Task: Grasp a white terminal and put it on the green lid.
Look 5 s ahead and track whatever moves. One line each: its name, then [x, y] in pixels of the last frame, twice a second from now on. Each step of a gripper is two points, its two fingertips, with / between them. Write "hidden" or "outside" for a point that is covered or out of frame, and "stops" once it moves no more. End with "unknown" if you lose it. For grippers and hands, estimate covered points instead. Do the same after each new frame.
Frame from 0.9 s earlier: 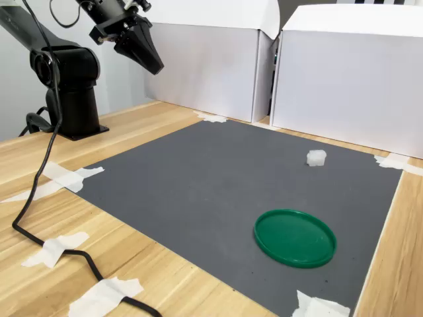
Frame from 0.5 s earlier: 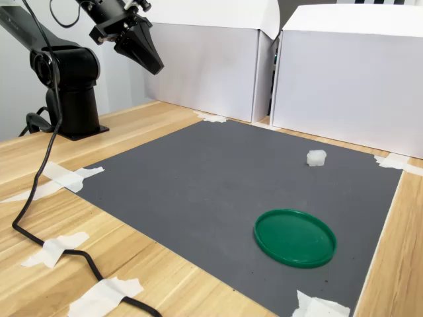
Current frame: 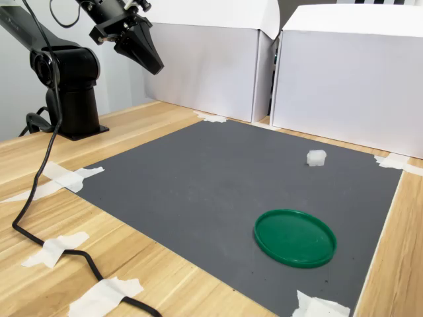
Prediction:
black robot gripper: [157, 71]/[160, 71] [159, 68]/[162, 68] [170, 55]/[173, 55] [197, 42]/[201, 41] [240, 32]/[253, 31] [275, 24]/[300, 24] [291, 74]/[317, 82] [301, 113]/[327, 126] [301, 132]/[325, 144] [304, 145]/[321, 154] [306, 158]/[316, 164]

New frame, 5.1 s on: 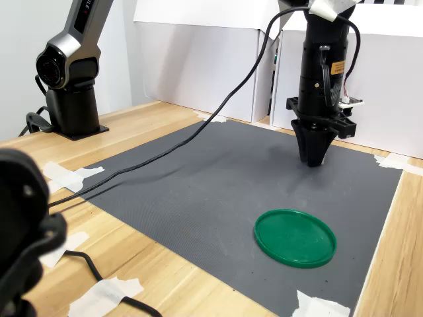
white terminal block: [315, 158] [309, 139] [304, 141] [298, 174] [293, 208] [288, 213] [284, 218] [280, 222] stops
black robot gripper: [307, 161]/[315, 166] [300, 143]/[308, 148] [294, 146]/[301, 150] [289, 178]/[294, 185] [284, 211]/[288, 219] [278, 148]/[281, 154] [272, 86]/[275, 89] [258, 39]/[262, 39] [214, 53]/[217, 54] [170, 68]/[173, 69] [144, 77]/[147, 78]

